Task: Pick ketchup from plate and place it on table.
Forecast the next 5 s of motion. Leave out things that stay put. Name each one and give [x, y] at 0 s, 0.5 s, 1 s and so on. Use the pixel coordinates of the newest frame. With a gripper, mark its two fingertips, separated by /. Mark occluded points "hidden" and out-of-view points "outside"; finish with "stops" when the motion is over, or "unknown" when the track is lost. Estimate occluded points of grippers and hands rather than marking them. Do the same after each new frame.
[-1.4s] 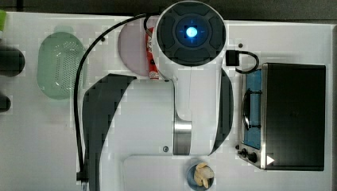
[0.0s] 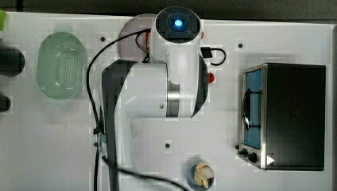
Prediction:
red ketchup bottle: [154, 52] hidden hidden hidden hidden hidden hidden hidden hidden [198, 61] [192, 84]
robot gripper: [152, 55]/[181, 55] [147, 52]/[174, 51] [143, 50]/[168, 47] [143, 50]/[166, 46] [143, 51]/[165, 49] [147, 51]/[162, 49] [147, 48]/[162, 47] [152, 39]/[168, 38] [171, 38]/[188, 41] [189, 54]/[205, 60] [185, 79]/[202, 84]

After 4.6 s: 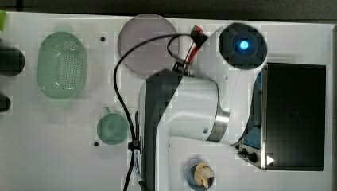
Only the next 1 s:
red ketchup bottle: [198, 61] [192, 86] [186, 107]
robot gripper: [191, 55]/[207, 63] [185, 82]/[201, 86] [178, 103]/[194, 105]

